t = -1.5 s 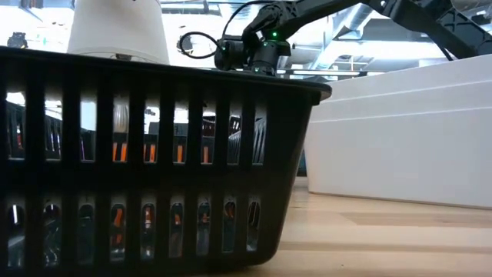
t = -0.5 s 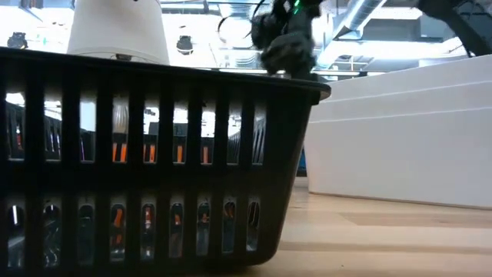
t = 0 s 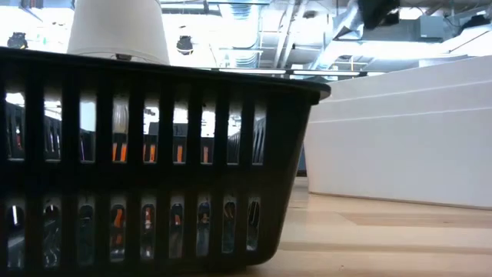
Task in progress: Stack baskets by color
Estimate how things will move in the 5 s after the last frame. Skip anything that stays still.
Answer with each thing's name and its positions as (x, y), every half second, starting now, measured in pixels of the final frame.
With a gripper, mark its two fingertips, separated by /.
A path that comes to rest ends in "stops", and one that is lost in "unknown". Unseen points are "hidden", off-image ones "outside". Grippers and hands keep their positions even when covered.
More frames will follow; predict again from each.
black plastic basket: (142, 163) (142, 163) (142, 163) (142, 163) (208, 158) (320, 150) (348, 151) (374, 153) (359, 65) (293, 42) (259, 82)
orange plastic basket: (200, 167) (200, 167) (200, 167) (200, 167) (192, 167) (189, 167) (201, 167) (201, 167) (199, 167) stops
robot's left gripper: outside outside outside outside (100, 193)/(100, 193) (260, 116)/(260, 116) outside outside outside outside outside
robot's right gripper: (364, 14)/(367, 31) outside/(428, 21) outside outside outside outside outside/(406, 49) outside outside outside (243, 103)/(243, 103)

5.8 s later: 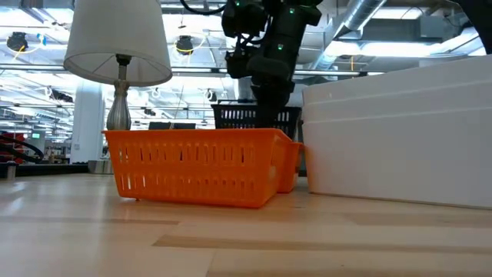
black plastic basket: (256, 126) (258, 132) (259, 136) (261, 146) (264, 163) stops
robot's right gripper: (258, 134)/(258, 134) (260, 144)/(260, 144) (259, 144)/(259, 144) (261, 145)/(263, 145) (270, 147)/(271, 147) (261, 118)/(265, 121) (236, 74)/(244, 87) (246, 79)/(246, 96) (238, 77)/(235, 100) (221, 137)/(224, 151) (233, 168)/(235, 171)

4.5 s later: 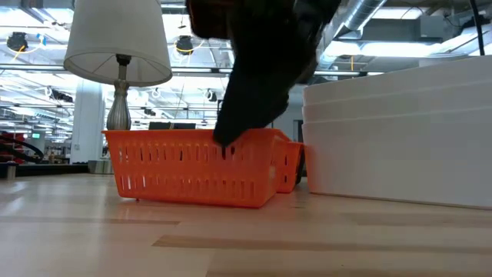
orange plastic basket: (197, 167) (197, 166) (212, 37) (319, 22) hidden hidden hidden hidden hidden hidden hidden
orange plastic basket: (244, 166) (243, 166) (231, 166) stops
robot's right gripper: (221, 137)/(224, 151) (233, 168)/(235, 171) outside (343, 28)/(343, 28) (379, 112)/(379, 112) (381, 148)/(382, 147) (388, 133)/(389, 133) (402, 135)/(402, 135) (412, 147)/(413, 147) (397, 151)/(399, 151) (383, 151)/(388, 151)

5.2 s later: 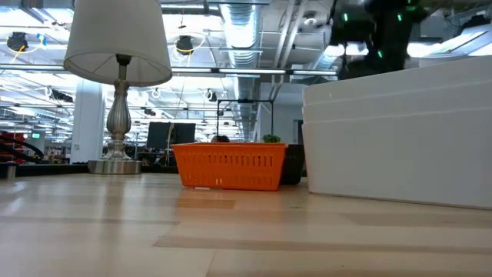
orange plastic basket: (229, 165) (229, 165) (229, 165) (224, 138) (210, 68) (280, 68) (352, 83) hidden hidden hidden hidden
robot's right gripper: (368, 134)/(378, 135) (256, 31)/(263, 50) (208, 99)/(216, 106) (220, 161)/(224, 158) (193, 67)/(193, 68) (289, 15)/(289, 15) (354, 84)/(354, 84) (364, 123)/(364, 123) (367, 137)/(368, 136) (351, 129)/(359, 126) (341, 6)/(348, 19)

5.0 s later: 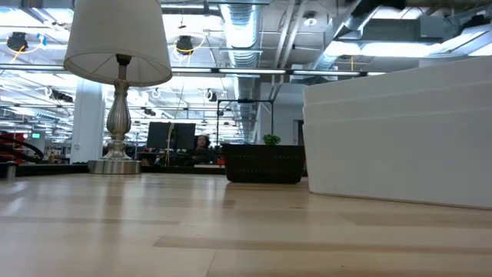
robot's left gripper: outside outside outside outside (89, 2)/outside (93, 31)/(73, 9) (98, 36)/(79, 16) stops
robot's right gripper: (341, 6)/(348, 19) outside outside outside (412, 10)/(399, 33) (408, 40)/(397, 60) (407, 50)/(397, 67) stops

